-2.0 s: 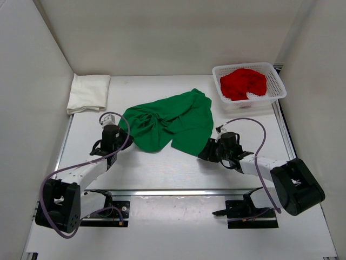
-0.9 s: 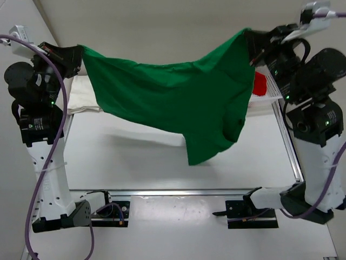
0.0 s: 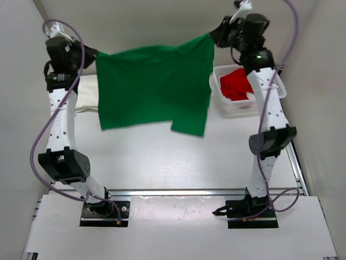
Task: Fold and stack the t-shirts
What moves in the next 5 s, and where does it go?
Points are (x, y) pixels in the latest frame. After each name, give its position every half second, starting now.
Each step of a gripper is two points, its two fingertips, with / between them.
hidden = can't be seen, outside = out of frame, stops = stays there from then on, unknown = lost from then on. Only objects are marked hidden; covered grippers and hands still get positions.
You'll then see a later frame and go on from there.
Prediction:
green t-shirt: (158, 86) (161, 76) (170, 116) (174, 124) (171, 122) (166, 113) (157, 64) (163, 98) (167, 120) stops
robot's left gripper: (96, 51)/(96, 51) (94, 81)/(94, 81) (109, 141)/(109, 141) (107, 102)/(107, 102) (87, 62)/(87, 62) (99, 72)/(99, 72) (74, 47)/(74, 47) (102, 127)/(102, 127) (111, 148)/(111, 148) (113, 146)/(113, 146) (108, 136)/(108, 136)
robot's right gripper: (211, 33)/(212, 33) (226, 66)/(227, 65) (214, 153)/(216, 153) (221, 130)/(222, 130) (237, 38)/(239, 38) (205, 55)/(207, 55) (221, 22)/(223, 21) (216, 129)/(217, 129) (221, 162)/(222, 162) (224, 154)/(225, 154) (219, 125)/(220, 125)

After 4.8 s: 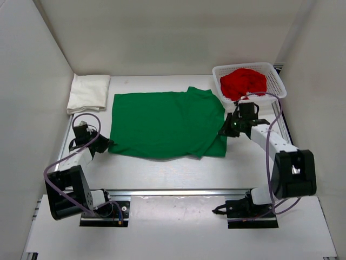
green t-shirt: (168, 123) (168, 119) (168, 117) (168, 116) (168, 116) (168, 116) (168, 122) (168, 130) stops
robot's left gripper: (112, 141)/(112, 141) (109, 132)/(109, 132) (110, 130)/(110, 130) (105, 133)/(108, 127) (113, 148)/(117, 142) (116, 142)/(116, 142) (111, 142)/(111, 142) (103, 163)/(111, 152) (128, 147)/(132, 145) (117, 154)/(121, 151) (113, 156)/(116, 152)
robot's right gripper: (219, 133)/(220, 134) (218, 116)/(219, 117) (215, 107)/(216, 108) (215, 107)/(218, 108) (222, 138)/(228, 142) (224, 135)/(225, 135) (227, 137)/(228, 138) (230, 150)/(234, 153) (209, 138)/(210, 138) (199, 143)/(200, 143) (196, 143)/(197, 143)

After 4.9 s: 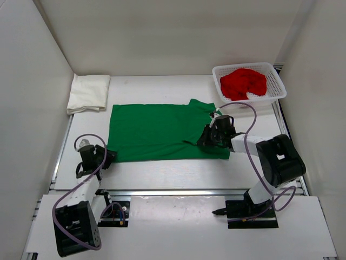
robot's left gripper: (113, 157)/(115, 153) (127, 146)/(131, 143) (151, 149)/(155, 147) (152, 155)/(156, 153) (141, 129)/(146, 126) (141, 134)/(146, 131) (141, 134)/(146, 131) (142, 135)/(147, 132) (140, 134)/(145, 131) (133, 129)/(137, 125) (113, 107)/(117, 103)
robot's right gripper: (197, 143)/(198, 143) (190, 133)/(191, 134) (192, 127)/(193, 127) (195, 155)/(196, 155) (197, 100)/(199, 100) (191, 99)/(198, 98) (190, 105)/(194, 104) (191, 101)/(192, 101) (197, 96)/(198, 96) (189, 90)/(190, 90) (198, 88)/(200, 88)

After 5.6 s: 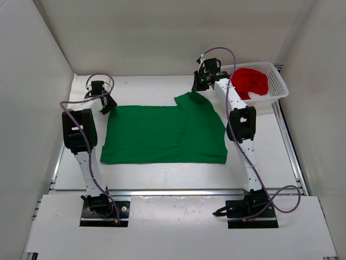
green t-shirt: (166, 133) (166, 133) (166, 133) (166, 132) (163, 137) (163, 139) (164, 143) stops
robot's left gripper: (109, 111)/(114, 106) (110, 108)/(114, 105) (113, 107)/(113, 107) (113, 106)/(113, 106) (112, 111)/(112, 111) (106, 106)/(106, 106) (103, 121)/(103, 121) (102, 131)/(105, 128) (142, 136)/(145, 135) (144, 146)/(147, 144) (145, 148)/(149, 147)
robot's right gripper: (192, 91)/(193, 91) (190, 91)/(191, 91) (192, 91)/(193, 91) (202, 91)/(203, 91) (208, 119)/(209, 119) (212, 123)/(213, 123) (218, 139)/(219, 139) (222, 158)/(227, 158) (192, 157)/(195, 155) (188, 154)/(195, 151) (192, 137)/(193, 137)

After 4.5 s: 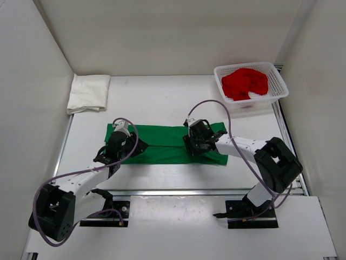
robot's left gripper: (144, 146)/(147, 144) (145, 148)/(149, 147) (143, 140)/(146, 138) (146, 139)/(149, 138) (147, 143)/(150, 141) (148, 143)/(151, 141) (146, 141)/(149, 139) (146, 136)/(149, 134) (147, 139)/(150, 137) (132, 141)/(134, 138) (147, 133)/(150, 131)
robot's right gripper: (188, 154)/(195, 151) (192, 137)/(193, 137) (189, 152)/(194, 150) (188, 152)/(190, 152) (189, 152)/(193, 150) (189, 153)/(190, 152) (182, 156)/(183, 155) (188, 143)/(189, 142) (219, 129)/(223, 131) (223, 124)/(224, 125) (220, 126)/(221, 127)

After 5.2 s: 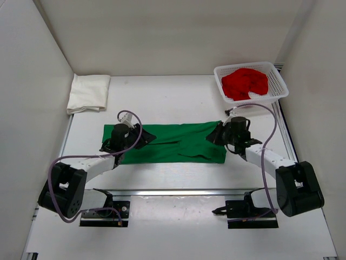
green t-shirt: (164, 144) (164, 144) (164, 144) (152, 129) (148, 124) (148, 124) (152, 126) (165, 131) (170, 133) (167, 131) (165, 128)
robot's left gripper: (152, 138)/(155, 136) (145, 144)/(148, 142) (148, 136)/(152, 134) (145, 137)/(149, 136) (145, 140)/(149, 139) (139, 141)/(142, 140) (138, 142)/(142, 141) (142, 150)/(148, 149) (133, 161)/(139, 159) (134, 162)/(141, 160) (137, 165)/(142, 164)
robot's right gripper: (206, 137)/(207, 137) (202, 159)/(203, 159) (197, 139)/(198, 139) (172, 104)/(172, 104) (183, 91)/(184, 91) (153, 147)/(161, 146) (148, 142)/(149, 142) (191, 136)/(197, 137) (196, 111)/(203, 113) (185, 103)/(186, 103) (194, 109)/(200, 110)

